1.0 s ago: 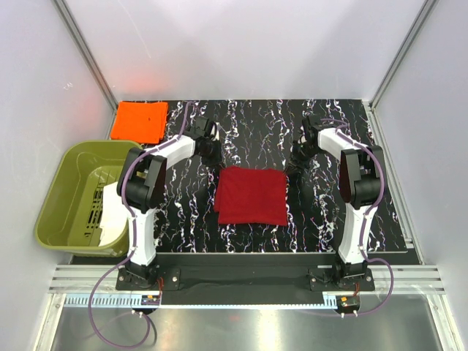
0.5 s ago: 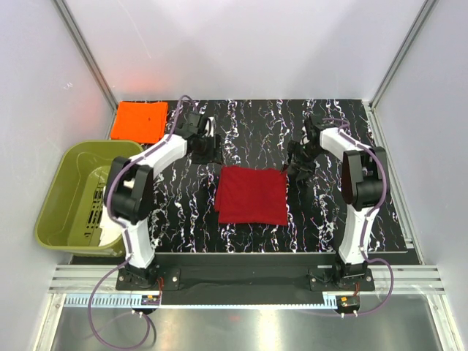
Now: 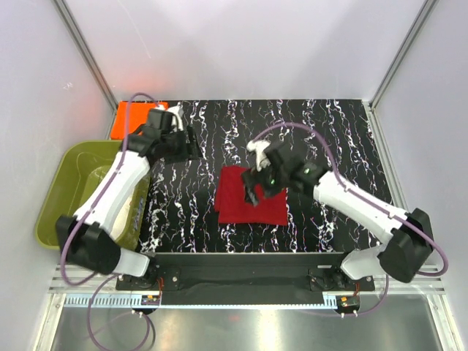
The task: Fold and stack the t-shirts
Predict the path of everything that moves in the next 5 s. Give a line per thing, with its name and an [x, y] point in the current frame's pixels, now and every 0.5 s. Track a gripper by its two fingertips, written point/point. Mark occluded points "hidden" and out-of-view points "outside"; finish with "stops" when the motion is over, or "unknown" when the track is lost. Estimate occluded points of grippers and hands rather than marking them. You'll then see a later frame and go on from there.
folded red t-shirt: [252, 195] [252, 195] [252, 195] [252, 195] [252, 195] [251, 194] [249, 193] [237, 182] [206, 153] [183, 138] [164, 129]
left gripper: [202, 156]/[183, 161] [184, 156]/[165, 174] [186, 158]/[165, 177] [196, 161]/[176, 180] [226, 167]/[207, 187] [230, 170]/[214, 183] [229, 166]/[220, 173] [223, 153]/[220, 155] [209, 121]/[206, 122] [186, 114]/[182, 115] [169, 103]/[165, 103]
right gripper: [243, 178]/[253, 205] [222, 221]/[218, 234] [217, 223]/[214, 235] [216, 218]/[215, 231] [221, 205]/[219, 215] [221, 201]/[221, 211] [219, 198]/[222, 207] [226, 196]/[232, 208] [251, 196]/[261, 220] stops

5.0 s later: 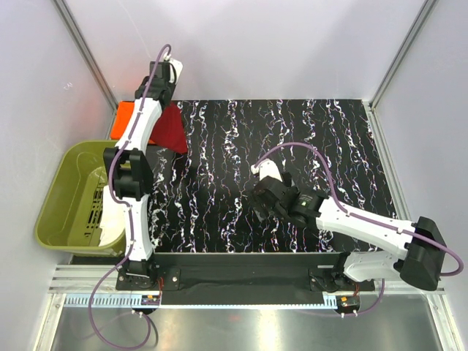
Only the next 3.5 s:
folded red t-shirt: [162, 128] [150, 124] [145, 121] [143, 120] [140, 119] [135, 121] stops
left gripper: [167, 102]/[164, 102] [156, 97]/[152, 97] [148, 93]/[144, 93] [142, 90]/[138, 90] [138, 89]/[130, 89] [144, 91]/[112, 89] [194, 112]/[166, 115] [233, 156]/[217, 164]
right gripper: [249, 195]/[261, 220] [247, 193]/[260, 217] [245, 190]/[258, 215] [242, 188]/[255, 212] [239, 184]/[251, 207] [240, 179]/[251, 201] [263, 179]/[264, 202] [282, 184]/[274, 205]

